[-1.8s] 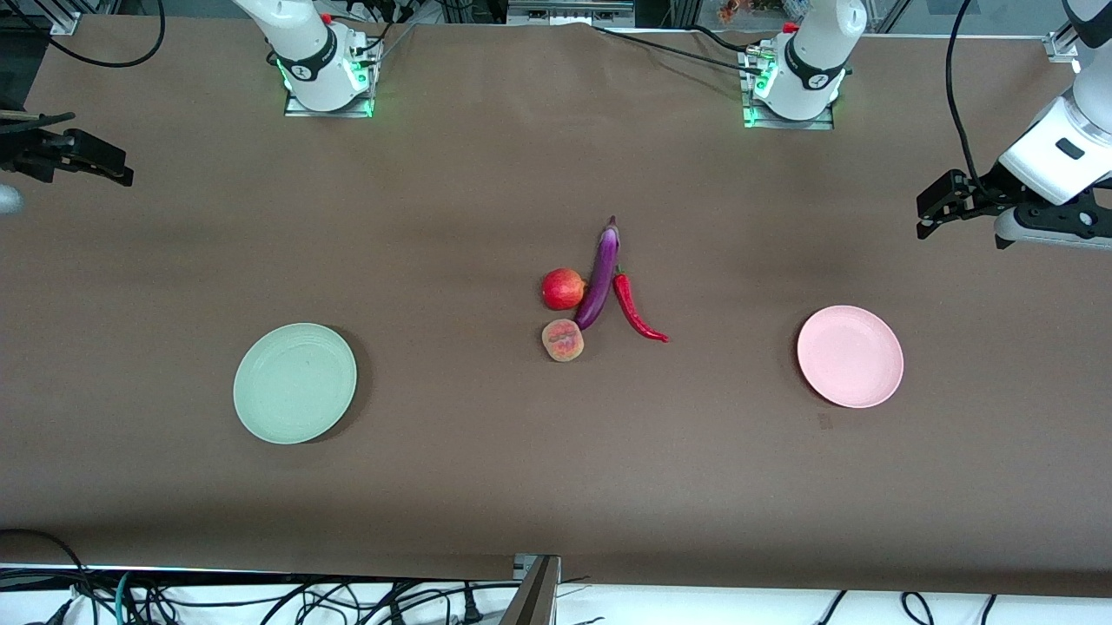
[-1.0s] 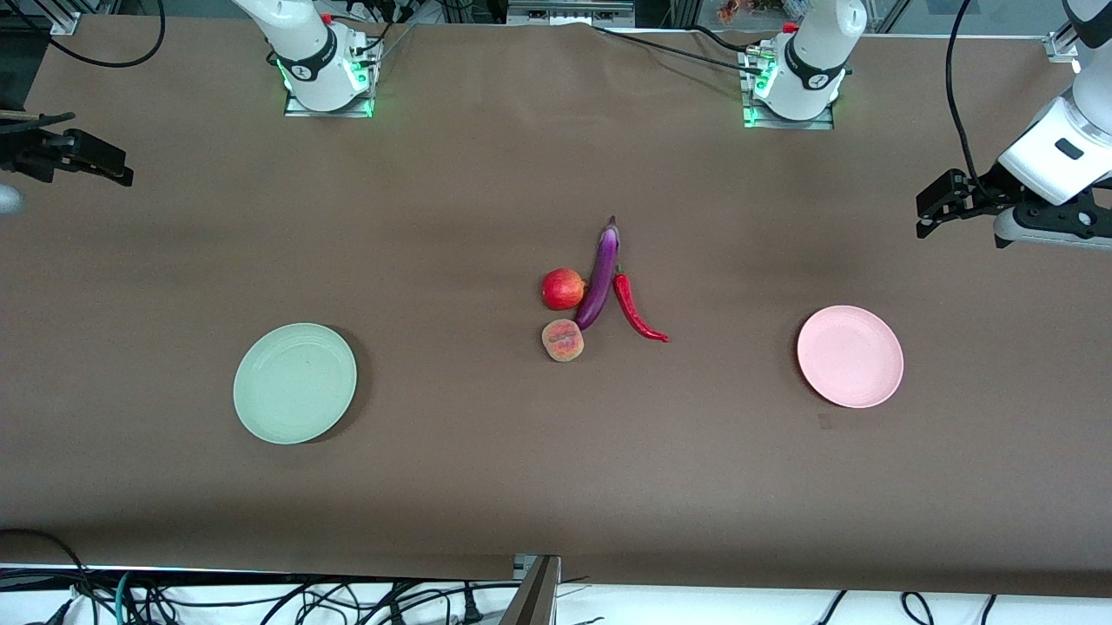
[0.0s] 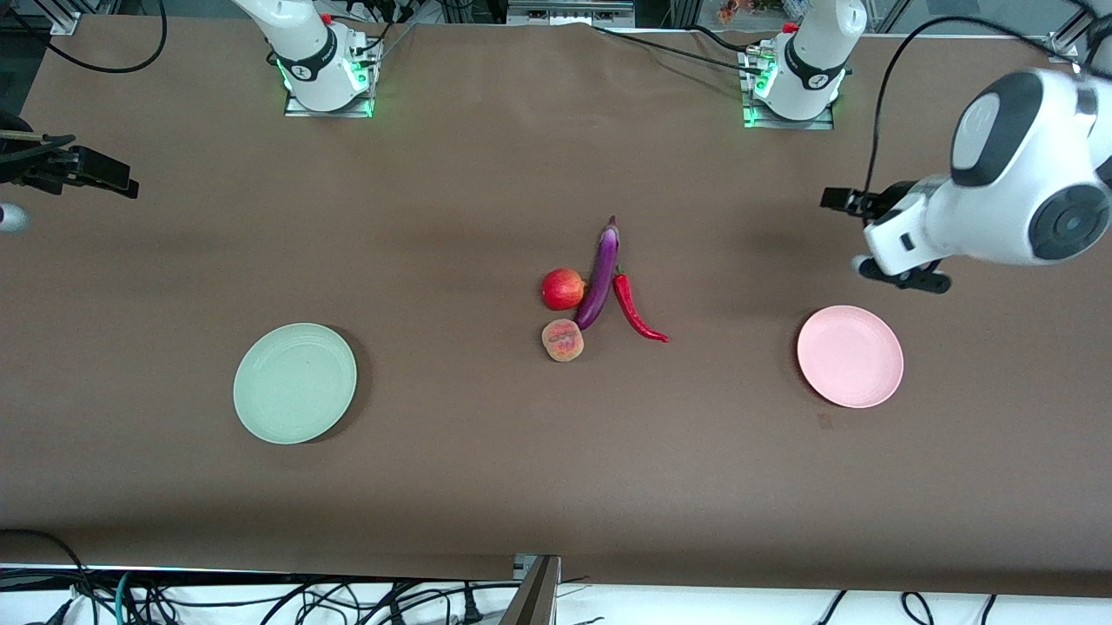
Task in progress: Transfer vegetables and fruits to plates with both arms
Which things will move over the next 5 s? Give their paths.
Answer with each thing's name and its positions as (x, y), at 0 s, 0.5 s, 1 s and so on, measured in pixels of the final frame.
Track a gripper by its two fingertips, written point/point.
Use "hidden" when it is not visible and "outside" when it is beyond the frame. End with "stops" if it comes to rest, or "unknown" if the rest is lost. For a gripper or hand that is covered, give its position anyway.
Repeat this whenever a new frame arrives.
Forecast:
red chili pepper: (634, 311) (634, 311) (634, 311) (634, 311) (634, 311) (634, 311) hidden hidden hidden hidden (822, 344)
robot's left gripper: (830, 200)/(883, 212) (747, 292)/(793, 298) (638, 304)/(682, 296) (619, 323)/(658, 303) (619, 325)/(651, 308) (629, 321)/(636, 317) (654, 320)/(660, 317) (734, 341)/(742, 341) (823, 364)/(831, 368) (823, 353)/(838, 362) (780, 323)/(821, 344)
robot's right gripper: (63, 187)/(133, 191) (81, 198)/(149, 201) (151, 226)/(211, 230) (296, 260)/(353, 271) (400, 273)/(450, 289) (493, 272)/(539, 288) (526, 278)/(569, 293) (535, 281)/(576, 295) (537, 289)/(578, 303) stops

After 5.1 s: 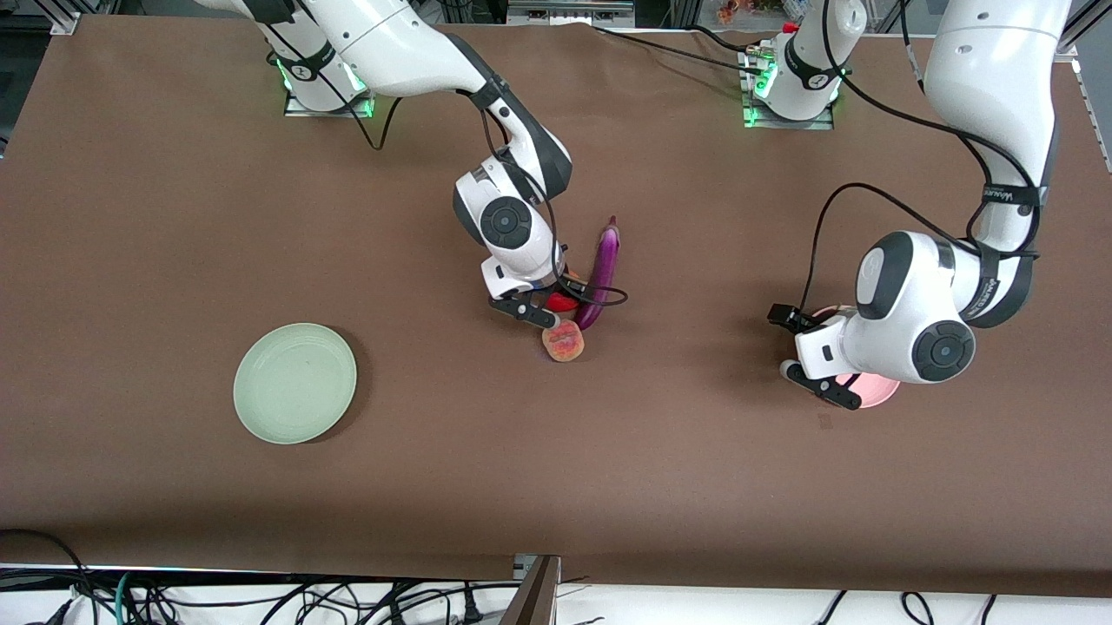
red pomegranate: (563, 290) (456, 308) (355, 329) (286, 354) (265, 370) (263, 377) (263, 381) (254, 384) stops
purple eggplant: (601, 276) (601, 276) (601, 276) (601, 276) (605, 272) (667, 248) (812, 238) (882, 304) (881, 322) (879, 330) (876, 332)
robot's left gripper: (773, 318)/(816, 340) (690, 296)/(733, 319) (584, 272)/(628, 289) (572, 269)/(613, 285) (585, 278)/(601, 285) (641, 244)/(659, 250) (839, 275)/(860, 277) (861, 329)/(880, 334) (859, 333)/(890, 344) (895, 335)/(956, 353) (947, 288)/(1023, 293)
robot's right gripper: (542, 287)/(578, 300) (463, 287)/(504, 301) (311, 333)/(353, 340) (264, 354)/(305, 358) (239, 373)/(280, 373) (236, 380)/(279, 378) (277, 382)/(326, 376) (407, 351)/(457, 355) (510, 334)/(557, 335) (537, 326)/(583, 324) (543, 337)/(588, 333)

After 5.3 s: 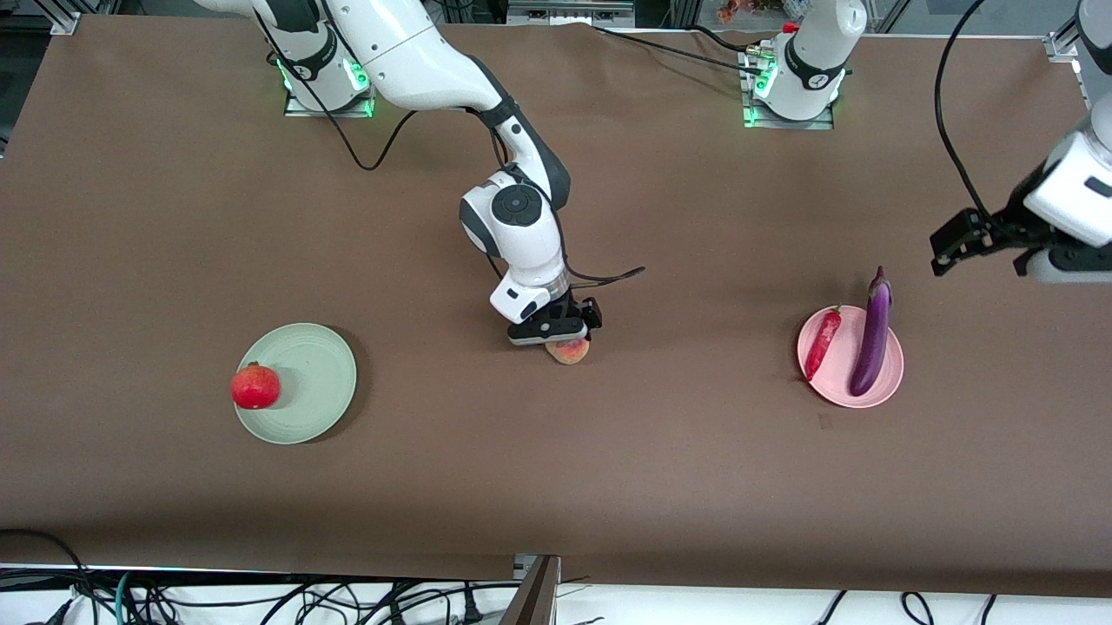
pink-orange peach: (568, 344) (563, 349) (516, 355) (433, 362) (349, 370) (305, 369) (302, 363) stops
robot's left gripper: (936, 272)/(1012, 271) (916, 240)/(986, 239) (911, 237)/(981, 236) stops
robot's right gripper: (541, 342)/(587, 338) (541, 350)/(586, 345) (538, 364)/(575, 360) (433, 381)/(474, 380) (323, 379)/(365, 376) (281, 376)/(320, 373) (276, 376)/(323, 373) (243, 334)/(295, 330) (152, 264)/(214, 262) (103, 178)/(171, 181) (108, 174)/(179, 174)

